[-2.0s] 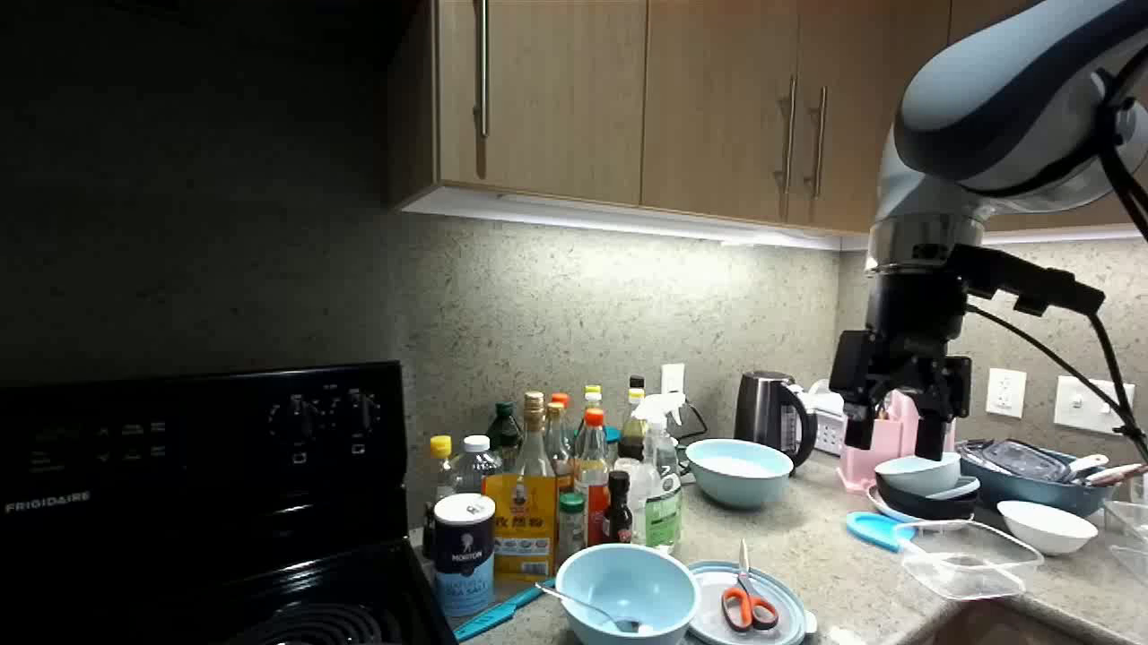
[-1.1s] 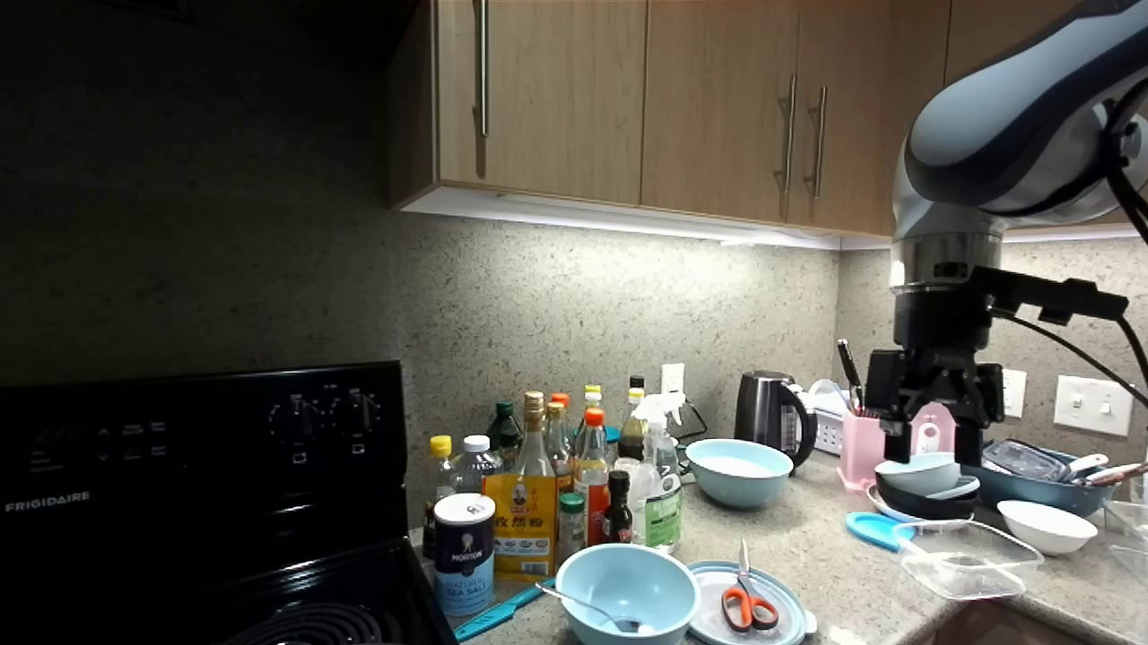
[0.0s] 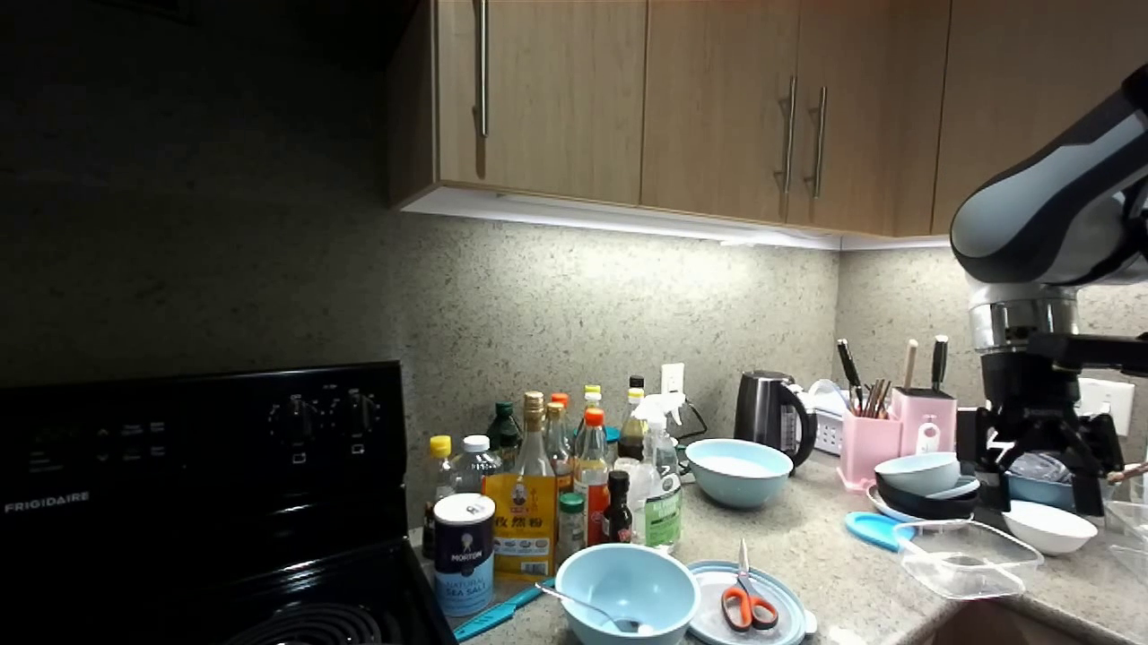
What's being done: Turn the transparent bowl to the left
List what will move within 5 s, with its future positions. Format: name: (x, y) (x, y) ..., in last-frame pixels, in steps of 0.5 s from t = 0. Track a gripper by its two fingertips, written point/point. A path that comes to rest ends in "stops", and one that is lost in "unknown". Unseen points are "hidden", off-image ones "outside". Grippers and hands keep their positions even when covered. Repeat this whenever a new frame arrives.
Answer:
gripper: (1088, 515)/(1004, 513) (1031, 472)/(960, 473) (1009, 469)/(942, 472) (986, 474)/(921, 475) (968, 495)/(908, 497) (972, 525)/(911, 524) (965, 526)/(902, 522) (953, 539)/(886, 525) (954, 542)/(888, 528) (962, 547)/(897, 539) (976, 548)/(916, 545)

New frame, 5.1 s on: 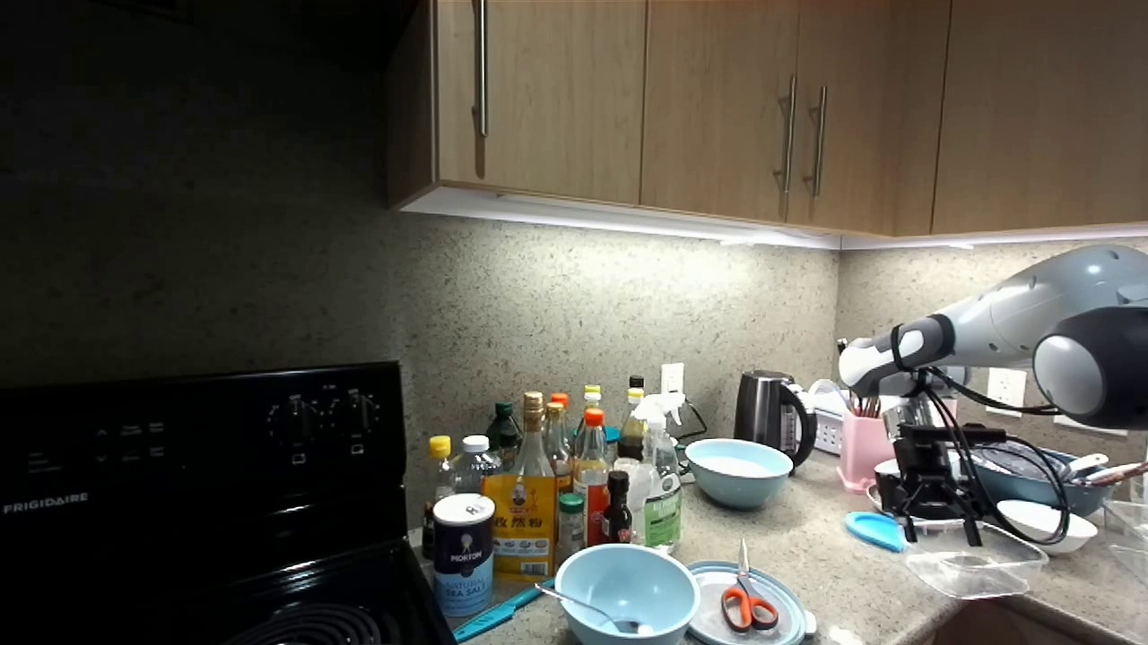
transparent plastic bowl: (972, 557) (972, 557) (972, 557) (972, 557) (975, 557) (968, 542) (946, 510) (921, 488) (902, 477) (868, 477) (830, 476)
gripper: (975, 546)/(916, 544) (966, 545)/(909, 543) (932, 536)/(879, 538) (937, 554)/(886, 557) (940, 565)/(912, 567) (922, 539)/(913, 540) (900, 504)/(892, 504) (882, 486)/(875, 489) (877, 483)/(870, 486) (838, 481)/(834, 484) (822, 484)/(820, 486)

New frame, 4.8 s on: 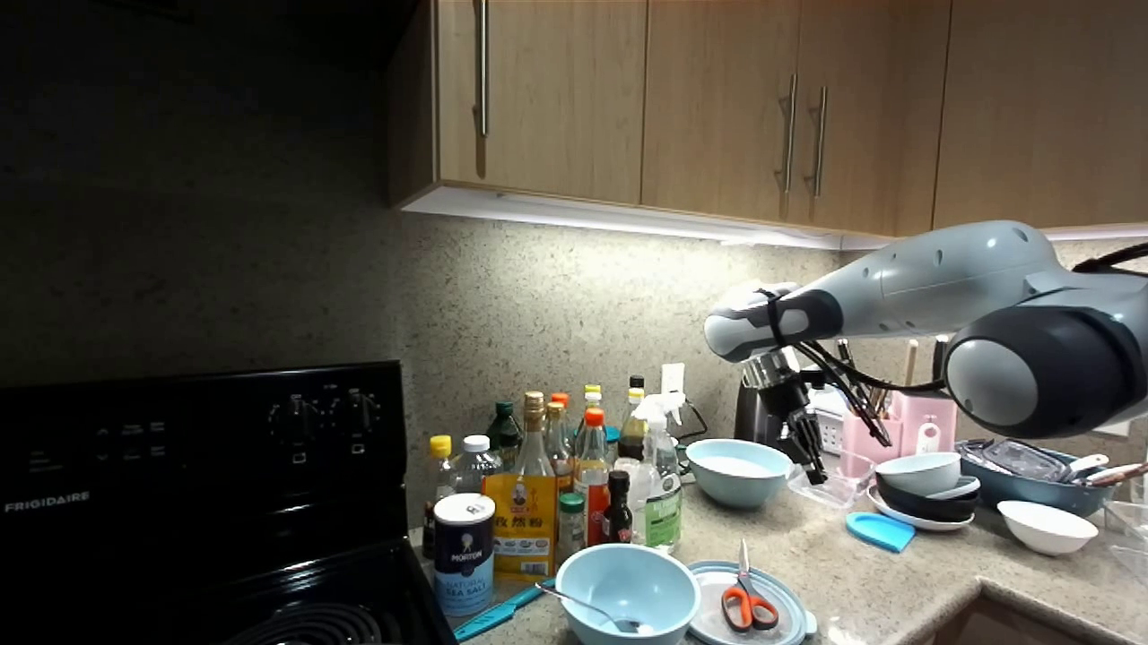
transparent plastic bowl: (830, 475) (826, 480) (783, 503) (778, 527) stops
gripper: (822, 480)/(819, 483) (819, 486)/(817, 489) (785, 502)/(784, 505) (784, 506)/(784, 513) (784, 497)/(786, 509) (789, 499)/(806, 518) (797, 498)/(815, 517) (806, 485)/(823, 503) (805, 489)/(827, 505) (822, 492)/(828, 508) (826, 500)/(821, 516)

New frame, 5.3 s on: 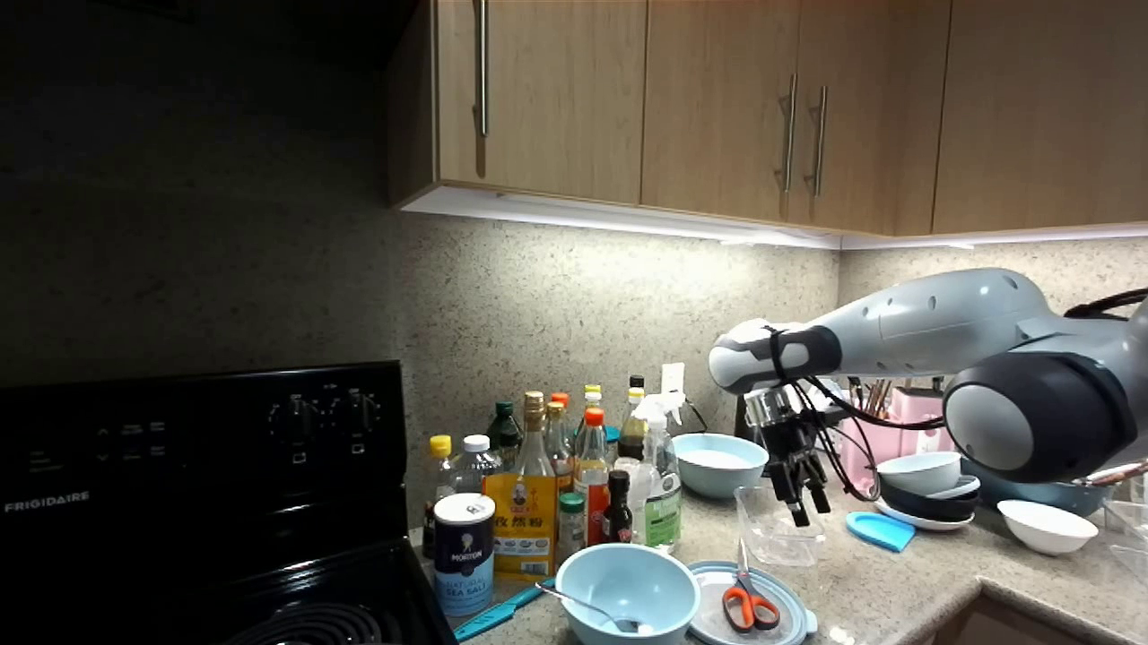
transparent plastic bowl: (778, 527) (779, 527) (780, 527) (780, 527) (780, 527) (779, 527) (781, 528) (815, 547) (845, 559) (822, 561) (811, 563)
gripper: (825, 512)/(805, 525) (827, 518)/(795, 527) (831, 522)/(787, 526) (846, 530)/(801, 535) (847, 527)/(804, 531) (854, 531)/(809, 535) (853, 547)/(818, 550) (874, 558)/(863, 561) (910, 552)/(901, 559) (885, 559)/(880, 561) (872, 570)/(855, 572)

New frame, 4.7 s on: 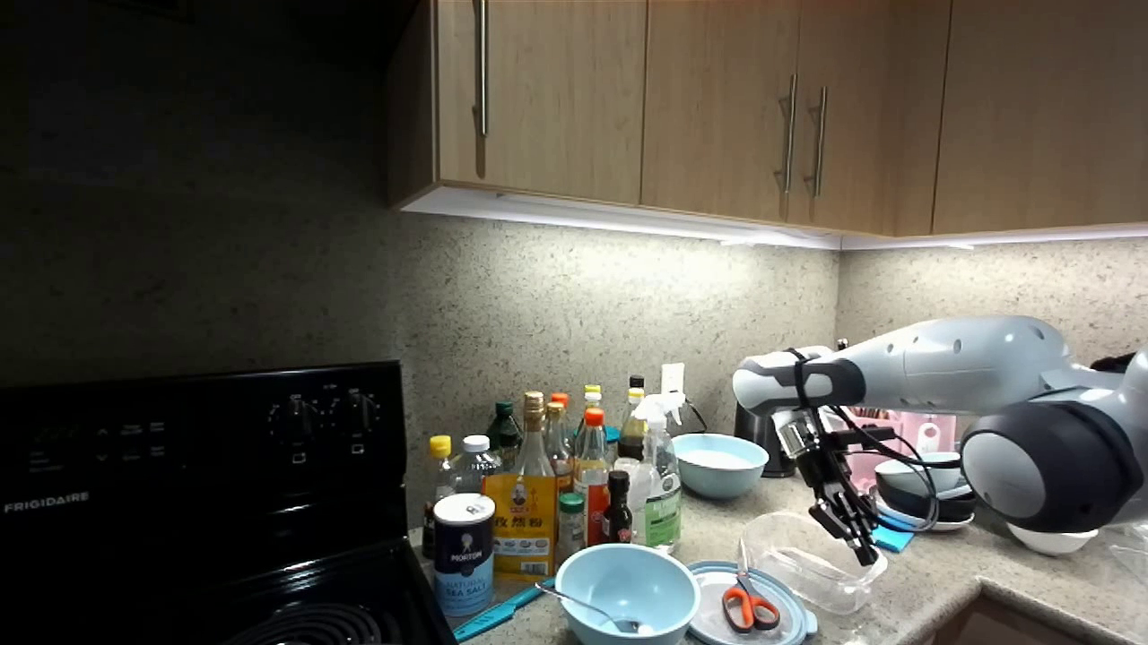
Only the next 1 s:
gripper: (876, 562)/(871, 564) (875, 572)/(849, 574) (873, 530)/(823, 533)

